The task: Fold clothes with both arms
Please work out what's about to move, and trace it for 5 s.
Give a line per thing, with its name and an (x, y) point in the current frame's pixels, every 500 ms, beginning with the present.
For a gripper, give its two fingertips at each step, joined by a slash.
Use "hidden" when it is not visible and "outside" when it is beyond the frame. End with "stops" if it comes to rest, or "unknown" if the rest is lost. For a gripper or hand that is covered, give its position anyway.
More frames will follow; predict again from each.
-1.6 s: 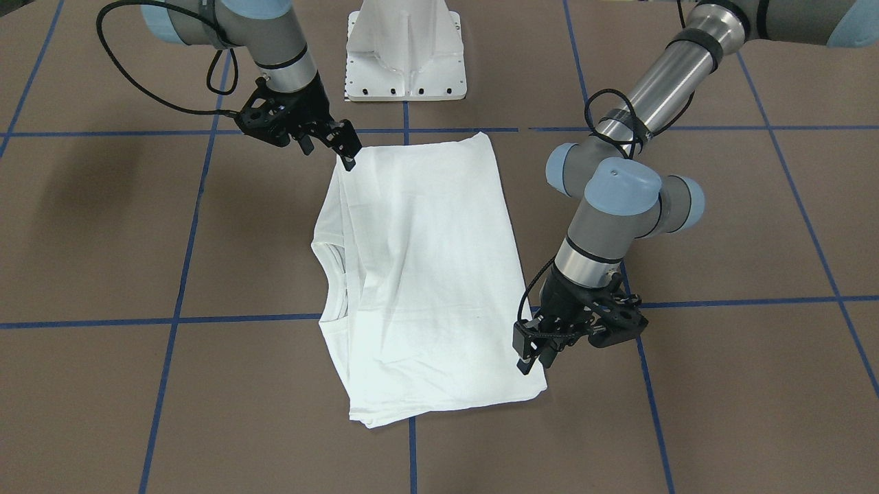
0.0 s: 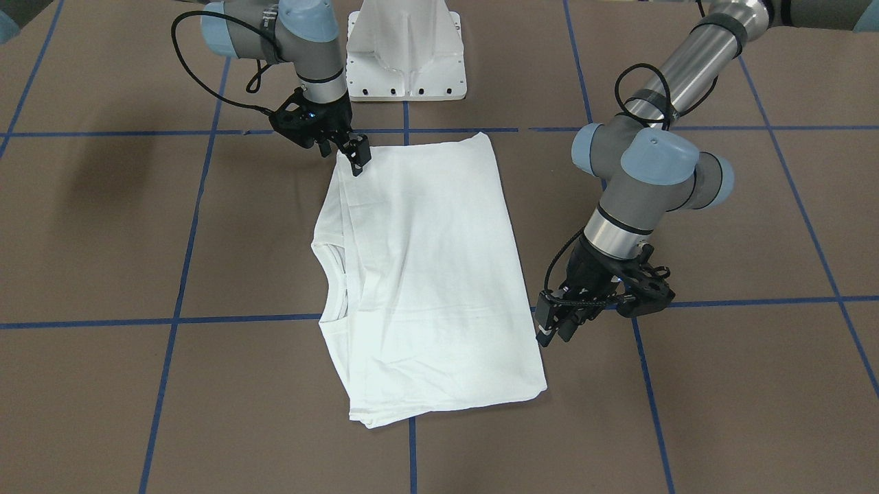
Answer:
robot's left gripper: (563, 339)/(543, 343) (564, 338)/(543, 342) (564, 338)/(543, 342) (562, 336)/(541, 340) (560, 334)/(539, 338) (553, 309)/(533, 312) (533, 254)/(515, 257) stops
robot's right gripper: (357, 174)/(328, 157) (353, 174)/(331, 160) (344, 170)/(342, 168) (345, 168)/(344, 168) (343, 166)/(343, 166) (340, 163)/(339, 162) (343, 154)/(342, 153) (351, 166)/(331, 154) (351, 170)/(330, 156) (349, 167)/(332, 157) (342, 163)/(341, 162)

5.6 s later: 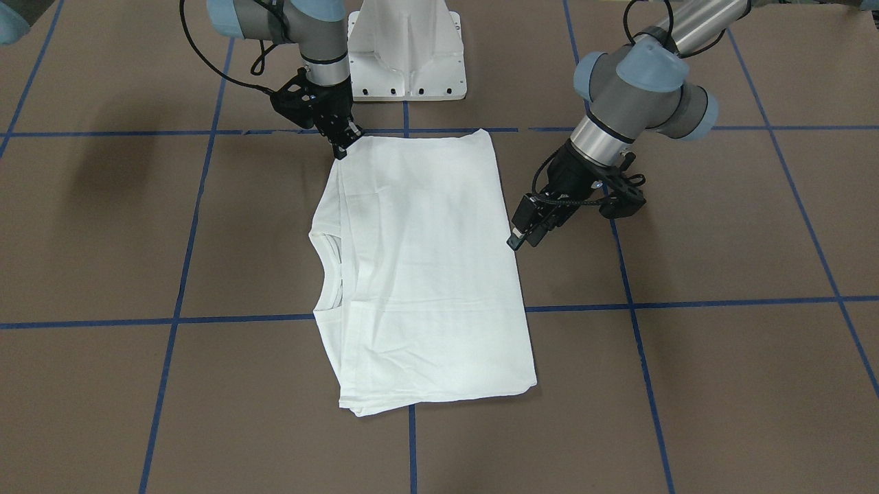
white T-shirt: (419, 273) (415, 265) (410, 257) (409, 255) (409, 255) (409, 253) (405, 244) (401, 235) (398, 231) (398, 269) (398, 283)
robot's left gripper: (518, 230)/(500, 233) (485, 150)/(467, 154) (490, 123)/(473, 128) (488, 119)/(471, 125) (483, 120)/(471, 124) (480, 124)/(473, 126) (470, 114)/(470, 114) (458, 79)/(458, 79) (449, 106)/(449, 106) (474, 212)/(474, 212) (485, 284)/(485, 284)
robot's right gripper: (338, 155)/(337, 155) (336, 139)/(335, 139) (335, 137)/(334, 136) (335, 137)/(334, 136) (335, 136)/(334, 136) (336, 135)/(335, 135) (335, 131)/(335, 130) (329, 109)/(329, 108) (320, 136)/(320, 136) (310, 228)/(309, 228) (322, 306)/(322, 306)

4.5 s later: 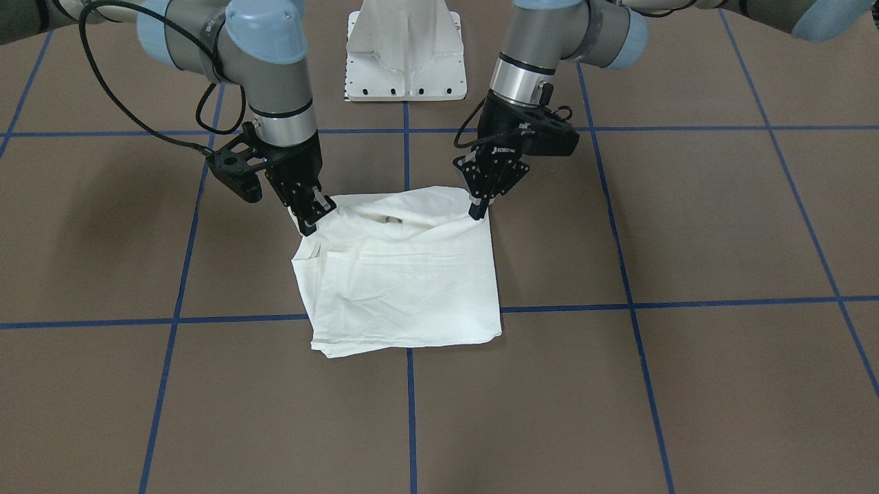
white T-shirt: (398, 270) (398, 283) (398, 293) stops
robot's left gripper: (474, 214)/(474, 214) (485, 286)/(485, 286) (530, 334)/(514, 337) (587, 349)/(563, 350) (747, 346)/(718, 338) outside/(852, 283) outside/(872, 196) outside/(875, 176) outside/(867, 163) outside/(862, 160) outside/(860, 160)
robot's right gripper: (310, 230)/(309, 230) (322, 307)/(322, 307) (307, 365)/(292, 355) (206, 408)/(155, 384) outside outside outside outside outside outside outside

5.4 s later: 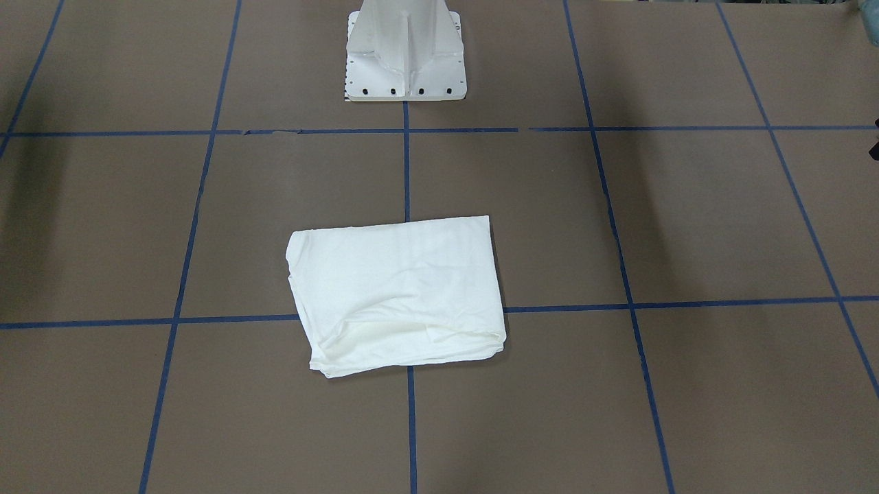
robot's left gripper: outside/(874, 159) outside outside stops

